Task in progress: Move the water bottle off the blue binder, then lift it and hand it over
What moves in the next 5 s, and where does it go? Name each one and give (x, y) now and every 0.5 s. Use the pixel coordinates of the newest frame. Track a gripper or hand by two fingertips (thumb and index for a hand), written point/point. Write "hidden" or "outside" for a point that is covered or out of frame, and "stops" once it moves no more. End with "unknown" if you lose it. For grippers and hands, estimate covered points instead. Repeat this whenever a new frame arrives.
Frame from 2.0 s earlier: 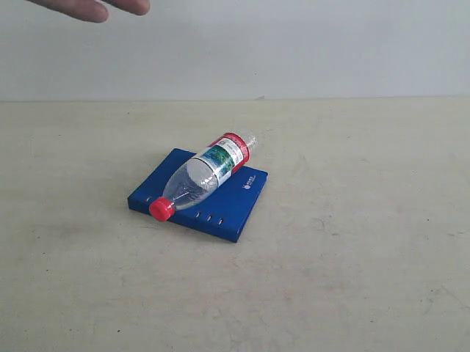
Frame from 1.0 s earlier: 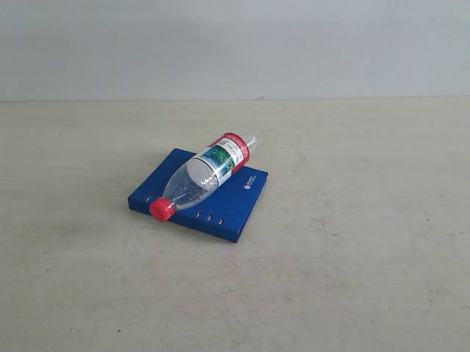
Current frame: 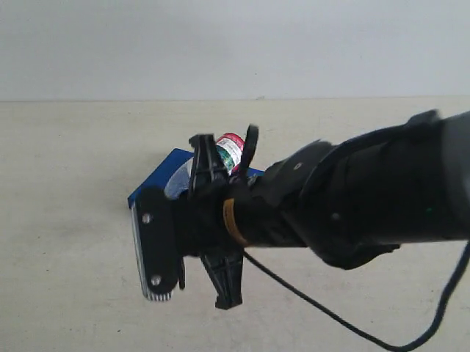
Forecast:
clear water bottle with red cap: (207, 173) (207, 173) (207, 173) hidden hidden (322, 107) (347, 94) (353, 99) (349, 105) (352, 102) (360, 102)
human hand: outside outside outside outside outside outside (151, 0)/(181, 8) (128, 26)/(153, 49) (108, 46)/(131, 78) (104, 43)/(129, 73) (98, 16)/(121, 46)
robot's right gripper: (177, 225)/(175, 212) (187, 273)/(173, 223) (151, 227)/(135, 181) (180, 229)/(163, 195) (167, 156)/(178, 132) (260, 89)/(282, 78) (337, 11)/(365, 9) (337, 43)/(357, 35) (331, 51)/(351, 45) (332, 52)/(357, 44) (341, 50)/(381, 37)

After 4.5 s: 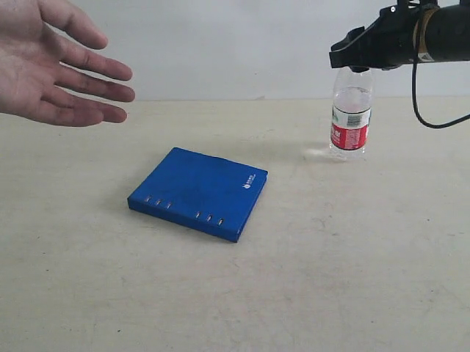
clear water bottle with red cap: (352, 102) (360, 102) (364, 103) stops
blue ring binder: (199, 194) (199, 194) (199, 194) (199, 194) (199, 194) (199, 194) (199, 194) (199, 194) (199, 194) (178, 208) (158, 222)
human hand: (104, 43)/(129, 73) (98, 16)/(121, 46) (95, 1)/(116, 30) outside outside outside outside outside outside outside outside
robot's left gripper: outside outside outside outside outside outside (36, 175)/(38, 174) (144, 213)/(159, 196) (150, 210)/(163, 191) (142, 188)/(154, 168) (130, 175)/(140, 159)
robot's right gripper: (332, 52)/(357, 44) (341, 50)/(381, 37) outside outside outside (219, 228)/(244, 217) (191, 125)/(218, 126) (212, 152)/(238, 149) (228, 154)/(250, 158) (195, 171)/(211, 182) (173, 187)/(189, 198)

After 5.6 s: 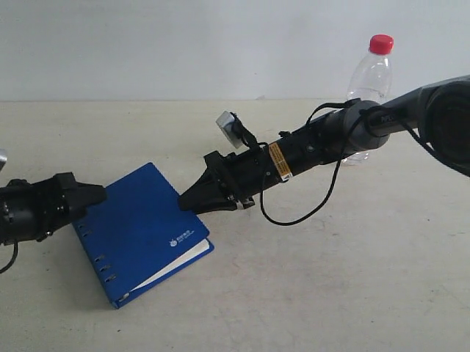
blue ring binder: (140, 235) (122, 242) (112, 246) (125, 239) (132, 226) (148, 205) (146, 197) (152, 198) (154, 197) (158, 198) (161, 208)
human hand: outside outside outside outside outside outside (77, 0)/(100, 2) (92, 0)/(114, 11) (91, 0)/(111, 13) (94, 3)/(108, 18) (122, 17)/(121, 43)
robot's left gripper: (86, 206)/(105, 190) (87, 218)/(108, 205) (66, 189)/(87, 175) (51, 243)/(84, 222) (82, 234)/(105, 211) (76, 220)/(101, 202) (80, 199)/(103, 184) (109, 190)/(127, 174) (119, 178)/(129, 169) (124, 180)/(132, 178) (127, 186)/(135, 185)
robot's right gripper: (178, 205)/(184, 210) (162, 217)/(169, 221) (154, 228)/(154, 228) (166, 201)/(167, 201) (126, 228)/(133, 230) (154, 210)/(155, 210) (149, 198)/(149, 198) (144, 201)/(144, 201) (135, 200)/(153, 203) (197, 146)/(216, 161) (191, 161)/(212, 168)

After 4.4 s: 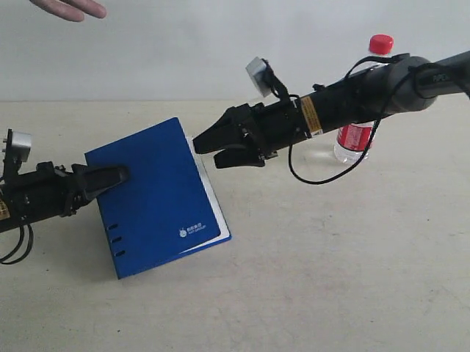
blue ring binder: (156, 197) (164, 203) (152, 226) (156, 217) (119, 207) (47, 137) (83, 106) (115, 82) (132, 82) (148, 82) (147, 76)
human hand: (87, 0)/(104, 12) (124, 14)/(123, 40) (113, 27)/(112, 51) (109, 25)/(110, 49) (144, 25)/(134, 48) (89, 80)/(152, 102) (99, 67)/(123, 85) (111, 55)/(101, 72) (133, 49)/(113, 72) (156, 44)/(125, 72) (145, 39)/(116, 76)
robot's left gripper: (121, 178)/(130, 174) (127, 185)/(135, 184) (130, 194)/(143, 191) (146, 177)/(154, 175) (105, 161)/(115, 164) outside/(0, 98) outside/(9, 98) outside stops
robot's right gripper: (192, 149)/(211, 163) (189, 157)/(211, 165) (188, 183)/(190, 183) (195, 179)/(195, 179) (206, 93)/(206, 93) (203, 56)/(203, 56) (203, 56)/(203, 56) outside outside outside outside

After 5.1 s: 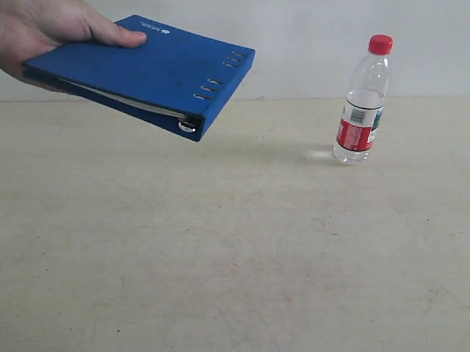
blue ring binder: (147, 74) (142, 59) (140, 55) (140, 59) (140, 70) (141, 83) (125, 86) (121, 77) (107, 87) (98, 108) (90, 129)
human hand: (143, 37)/(114, 76) (138, 26)/(108, 75) (137, 23)/(105, 76) (138, 25)/(104, 78) (138, 35)/(103, 83) (138, 46)/(103, 89) (132, 51)/(95, 102) (126, 40)/(93, 99) (105, 45)/(62, 106) (93, 66)/(51, 127) (80, 87)/(40, 148)

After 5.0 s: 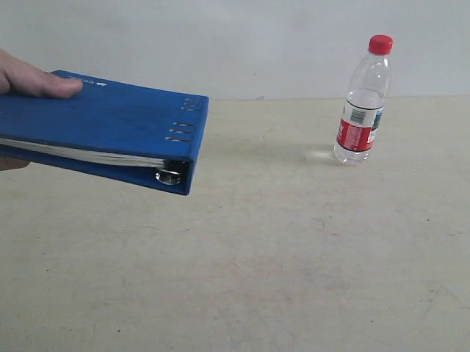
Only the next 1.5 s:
blue ring binder: (90, 129) (88, 141) (94, 137) (95, 132)
human hand: (80, 87)/(40, 148) (79, 98)/(38, 162) (84, 94)/(43, 160) (83, 88)/(41, 155)

